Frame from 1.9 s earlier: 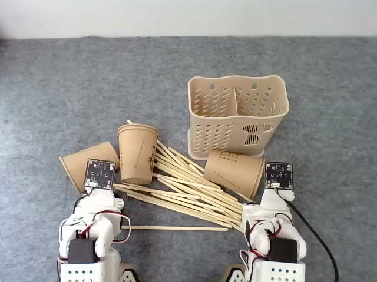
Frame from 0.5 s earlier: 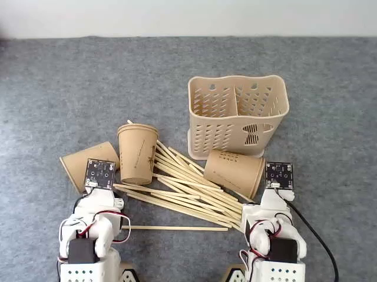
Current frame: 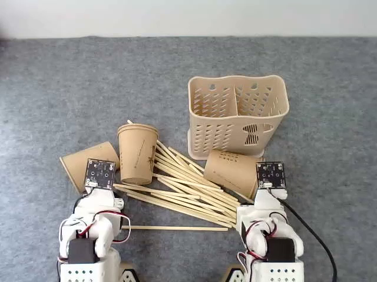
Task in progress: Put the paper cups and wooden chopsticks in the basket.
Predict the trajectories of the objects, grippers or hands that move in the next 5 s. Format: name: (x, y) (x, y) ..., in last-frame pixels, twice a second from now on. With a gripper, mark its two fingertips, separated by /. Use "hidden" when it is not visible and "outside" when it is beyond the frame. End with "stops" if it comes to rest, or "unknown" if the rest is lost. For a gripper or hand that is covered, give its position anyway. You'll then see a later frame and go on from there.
brown paper cup: (235, 173) (235, 173) (236, 172) (236, 172) (235, 172) (230, 169) (229, 166) (274, 172) (299, 176) (293, 179) (285, 182)
right gripper: (253, 202)/(258, 202) (252, 199)/(256, 199) (265, 172)/(270, 173) (258, 178)/(272, 180) (250, 181)/(270, 184) (239, 175)/(255, 176) (236, 171)/(244, 172) (259, 174)/(266, 174) (274, 177)/(279, 176) (273, 179)/(281, 177) (271, 179)/(287, 176)

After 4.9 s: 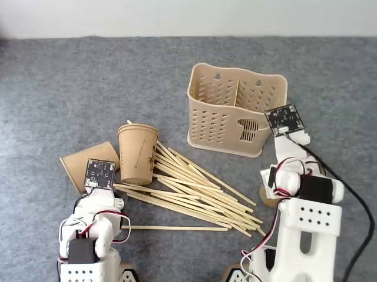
brown paper cup: (90, 166) (90, 166) (90, 166) (90, 166) (90, 166) (90, 166) (90, 166) (90, 166) (91, 163) (94, 155) (86, 151)
left gripper: (104, 194)/(108, 194) (104, 194)/(108, 194) (104, 193)/(109, 193) (99, 189)/(104, 189) (72, 175)/(82, 173) (62, 170)/(85, 162) (58, 162)/(84, 154) (61, 160)/(85, 155) (70, 159)/(92, 154) (84, 150)/(97, 147) (81, 146)/(86, 145)
right gripper: (268, 179)/(283, 176) (285, 180)/(300, 177) (295, 188)/(307, 186) (295, 204)/(301, 204) (295, 206)/(300, 206) (295, 206)/(300, 206) (295, 206)/(300, 206) (295, 205)/(300, 205) (294, 204)/(300, 204) (293, 202)/(299, 202) (311, 206)/(316, 207)

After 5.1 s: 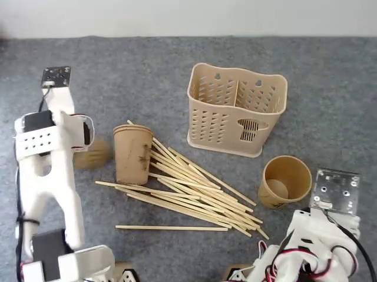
brown paper cup: (84, 150) (68, 135) (138, 126) (197, 123) (250, 142) (263, 146) (275, 151) (283, 155) (289, 160) (290, 168) (291, 176)
nested brown paper cups: (133, 154) (100, 156) (72, 166) (57, 175) (50, 179) stops
left gripper: (79, 146)/(84, 145) (72, 134)/(81, 132) (135, 119)/(144, 120) (200, 116)/(209, 119) (263, 127)/(269, 130) (281, 140)/(287, 143) (298, 152)/(303, 154) (307, 159)/(313, 162) (314, 166)/(320, 169) (311, 173)/(317, 177) (307, 180)/(315, 184)
right gripper: (315, 207)/(320, 209) (336, 217)/(341, 220) (335, 219)/(340, 220) (302, 216)/(307, 216) (296, 240)/(300, 240) (298, 242)/(302, 242) (299, 244)/(304, 243) stops

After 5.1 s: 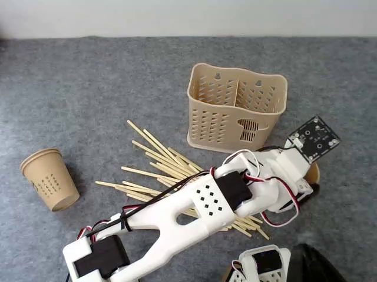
brown paper cup: (290, 183) (290, 183) (283, 187) hidden (289, 201) (289, 193) (290, 185) stops
brown paper cup: (291, 177) (290, 179) (284, 185) hidden (289, 199) (290, 190) (291, 182) stops
nested brown paper cups: (50, 179) (50, 179) (50, 179) (50, 179) (50, 179) (50, 179) (50, 179) (50, 179) (50, 179) (50, 179) (52, 186)
left gripper: (304, 179)/(318, 186) (301, 170)/(319, 177) (283, 187)/(297, 194) (277, 207)/(286, 224) (285, 194)/(295, 213) (269, 150)/(284, 165) (252, 106)/(272, 117) (161, 96)/(183, 99) (51, 94)/(75, 90) (21, 122)/(43, 116) (22, 154)/(43, 147)
right gripper: (300, 244)/(305, 244) (300, 244)/(305, 244) (300, 244)/(305, 244) (300, 244)/(305, 244) (300, 244)/(305, 244) (299, 244)/(304, 244) (298, 244)/(303, 244) (285, 229)/(290, 228) (269, 211)/(274, 209) (263, 204)/(267, 203) (261, 203)/(266, 202)

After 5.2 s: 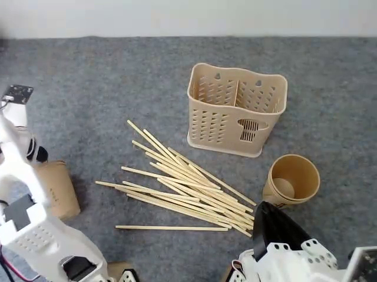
nested brown paper cups: (54, 190) (55, 200) (55, 204) (56, 204) (56, 204) (56, 204) (65, 198) (76, 191) (87, 184) (91, 178) (93, 174)
wooden chopstick: (147, 190) (147, 190) (147, 190) (147, 190) (147, 190) (147, 190) (147, 190) (147, 190) (147, 190) (153, 194) (160, 200)
left gripper: (27, 166)/(47, 157) (17, 175)/(38, 166) (5, 188)/(22, 176) (0, 200)/(11, 185) outside (18, 235)/(32, 245) (31, 222)/(43, 233) (48, 206)/(57, 219) (65, 190)/(71, 204) (74, 187)/(79, 202) (80, 188)/(85, 203)

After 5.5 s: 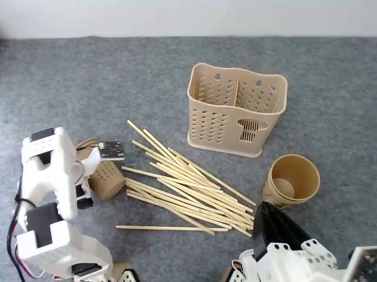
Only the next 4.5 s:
nested brown paper cups: (96, 169) (109, 157) (117, 150) (128, 143) (128, 142) (127, 142) (130, 144) (134, 145) (143, 152) (143, 152)
wooden chopstick: (167, 206) (148, 225) (141, 229) stops
left gripper: (87, 189)/(91, 204) (103, 170)/(104, 185) (116, 168)/(118, 183) (120, 157)/(129, 170) (113, 145)/(123, 154) (106, 133)/(118, 138) (108, 133)/(118, 137) (111, 133)/(119, 136) (120, 137)/(124, 148) (96, 130)/(103, 139)

